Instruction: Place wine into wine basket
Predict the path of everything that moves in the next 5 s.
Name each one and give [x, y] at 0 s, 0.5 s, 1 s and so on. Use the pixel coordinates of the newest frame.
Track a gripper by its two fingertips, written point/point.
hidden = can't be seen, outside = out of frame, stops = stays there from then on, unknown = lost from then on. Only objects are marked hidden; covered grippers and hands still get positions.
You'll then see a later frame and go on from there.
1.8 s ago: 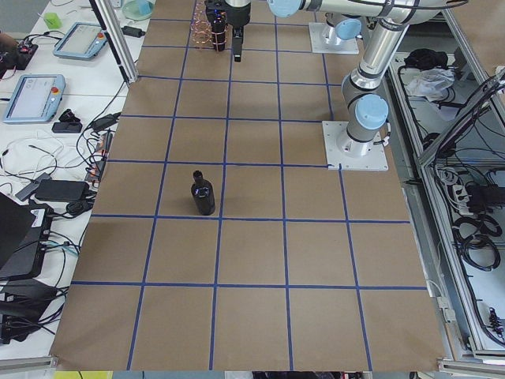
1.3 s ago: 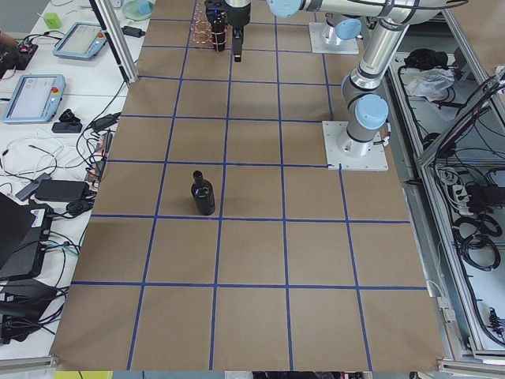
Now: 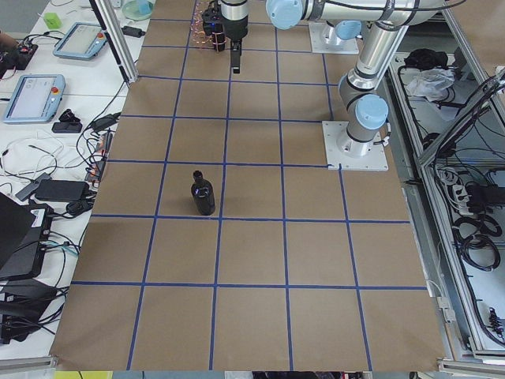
dark wine bottle: [203, 195] [203, 195] [203, 195] [203, 195] [203, 195] [203, 195] [203, 195] [204, 194] [206, 187] [209, 154] [212, 122]
robot's left gripper: [236, 74]/[237, 56] [224, 99]/[225, 80] [212, 134]/[214, 113] [199, 167]/[204, 145] [193, 184]/[199, 161] [193, 189]/[199, 166] [195, 190]/[200, 172] [197, 190]/[201, 174] [202, 184]/[204, 176] [199, 161]/[200, 153] [202, 105]/[203, 98]

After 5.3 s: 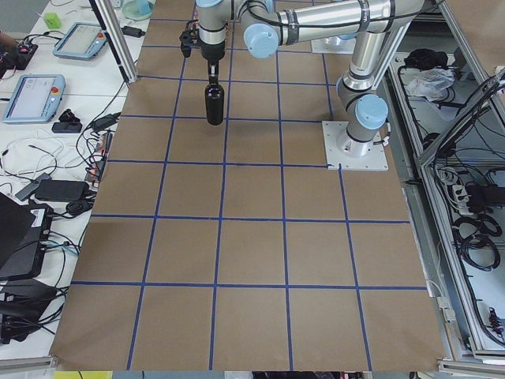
dark wine bottle: [215, 101] [237, 86] [253, 87] [261, 90] [262, 93] [264, 95] stops
robot's left gripper: [216, 85]/[216, 79] [239, 71]/[239, 65] [256, 73]/[256, 68] [262, 79]/[261, 73] [261, 82]/[261, 77] [260, 83]/[259, 75] [253, 68]/[252, 52] [244, 78]/[241, 61] [243, 97]/[241, 79] stops
robot's right gripper: outside outside outside outside outside outside outside outside [246, 31]/[252, 19] [262, 66]/[269, 54] [266, 81]/[272, 69]

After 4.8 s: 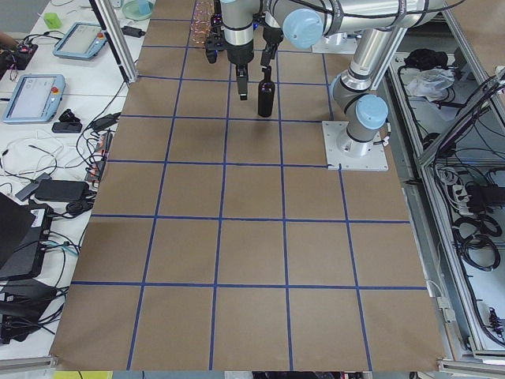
dark wine bottle: [266, 95] [266, 95] [265, 93] [264, 88] [263, 82] hidden hidden hidden hidden hidden hidden
robot's left gripper: [244, 99]/[244, 81] [244, 99]/[243, 80] [244, 99]/[243, 80] [244, 100]/[244, 81] [244, 98]/[244, 80] [243, 92]/[243, 74] [242, 73]/[242, 56] [244, 63]/[244, 47] stops
robot's right gripper: [265, 75]/[272, 63] [267, 82]/[271, 71] [266, 78]/[269, 70] [266, 77]/[269, 71] [266, 74]/[268, 69] [262, 46]/[264, 42] [259, 13]/[260, 9] outside outside outside outside

